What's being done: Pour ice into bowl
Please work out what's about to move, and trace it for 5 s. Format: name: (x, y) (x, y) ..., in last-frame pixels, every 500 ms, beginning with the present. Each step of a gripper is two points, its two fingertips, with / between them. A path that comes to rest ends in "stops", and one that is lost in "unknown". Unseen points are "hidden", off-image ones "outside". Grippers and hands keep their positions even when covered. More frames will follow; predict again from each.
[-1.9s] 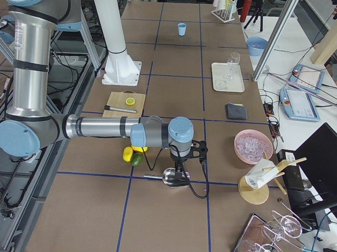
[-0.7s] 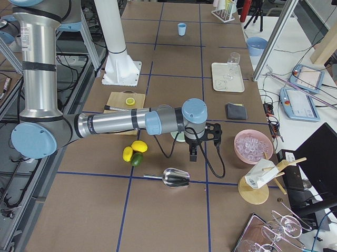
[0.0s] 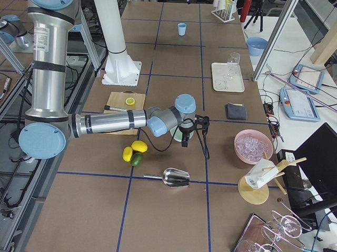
pale green bowl: (181, 133) (181, 133) (181, 133) (181, 133) (183, 125) (188, 107) (192, 89) (191, 65) (188, 59) (184, 55) (183, 54)
robot's left gripper: outside/(189, 4) (186, 3)/(184, 7) (184, 4)/(183, 7) (183, 8)/(182, 11) (182, 10)/(181, 14) (182, 13)/(181, 17) (178, 17)/(178, 20) (177, 17)/(177, 21) (177, 23)/(177, 27) (180, 25)/(180, 29) (181, 26)/(181, 30)
robot's right gripper: (188, 129)/(186, 144) (183, 132)/(180, 146) (178, 138)/(176, 151) (178, 141)/(176, 148) (176, 137)/(176, 138) (180, 122)/(180, 123) (188, 95)/(188, 96) (185, 71)/(185, 72) (180, 58)/(180, 59) stops

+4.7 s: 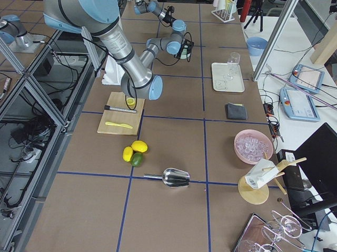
light blue cup: (182, 29) (182, 29) (182, 29) (182, 29) (182, 29) (183, 29) (186, 26) (189, 24) (190, 27) (192, 29) (190, 31)
robot's left gripper: (180, 26)/(180, 30) (181, 26)/(181, 31) (182, 27)/(182, 32) (182, 27)/(182, 32) (183, 27)/(183, 32) (183, 27)/(183, 31) (186, 25)/(186, 29) (190, 21)/(189, 24) (192, 23)/(191, 28) (193, 25)/(192, 30) (194, 29)/(192, 34)
robot's right gripper: (179, 58)/(179, 59) (179, 58)/(178, 59) (178, 60)/(178, 60) (177, 61)/(177, 62) (178, 58)/(176, 63) (181, 52)/(176, 61) (185, 48)/(181, 57) (189, 49)/(183, 59) (188, 53)/(183, 63) (186, 60)/(180, 70) (184, 63)/(178, 73)

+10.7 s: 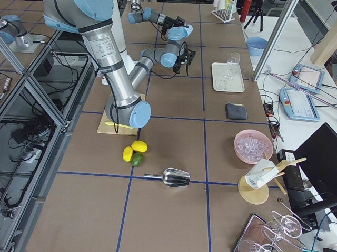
pale green bowl: (180, 57) (180, 57) (180, 57) (180, 57) (180, 57) (180, 57) (180, 57) (181, 56) (181, 55) (185, 58) (188, 60)
light blue cup: (187, 30) (187, 26) (187, 22) (188, 20) (188, 20) (189, 21) (189, 21) (189, 22) (189, 23) (188, 25) (187, 27)
robot's left gripper: (189, 27)/(186, 34) (192, 22)/(188, 29) (192, 19)/(188, 26) (191, 18)/(188, 24) (191, 18)/(189, 23) (191, 18)/(189, 23) (191, 18)/(189, 23) (191, 20)/(189, 25) (191, 21)/(190, 25) (189, 24)/(189, 27) (187, 25)/(187, 28)
robot's right gripper: (184, 62)/(178, 73) (181, 58)/(176, 69) (178, 53)/(174, 63) (177, 48)/(173, 58) (177, 48)/(174, 57) (179, 53)/(175, 61) (180, 58)/(177, 66) (179, 62)/(178, 65) (179, 60)/(178, 60) (181, 55)/(181, 55) (184, 64)/(183, 64)

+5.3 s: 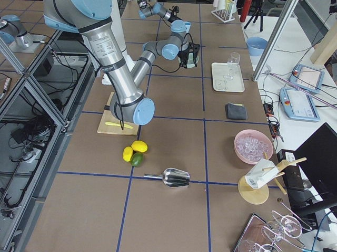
pale green bowl: (190, 61) (192, 62) (193, 63) (190, 71) (185, 83) (180, 94) (179, 108) (178, 122) (178, 136) (178, 139) hidden
robot's left gripper: (187, 26)/(187, 29) (186, 26)/(187, 29) (186, 25)/(186, 29) (186, 24)/(186, 29) (186, 19)/(185, 25) (188, 15)/(186, 21) (190, 12)/(188, 18) (193, 8)/(190, 14) (195, 4)/(192, 11) outside/(197, 6) outside/(197, 3)
robot's right gripper: (186, 67)/(185, 67) (189, 70)/(188, 70) (189, 70)/(189, 71) (189, 72)/(189, 73) (185, 83)/(185, 84) (178, 99)/(178, 100) (174, 121)/(174, 122) (177, 140)/(177, 140) (178, 140)/(178, 145) (180, 138)/(180, 152) (179, 151)/(181, 166)

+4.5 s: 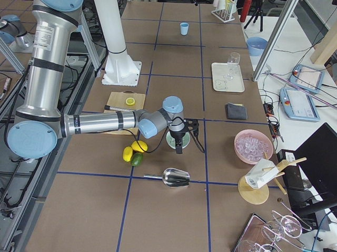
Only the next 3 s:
robot's left gripper: outside/(197, 5) outside/(197, 2) outside outside stops
robot's right gripper: (180, 139)/(181, 153) (178, 151)/(181, 167) (176, 154)/(179, 172) (175, 155)/(177, 174) (174, 159)/(174, 179) stops

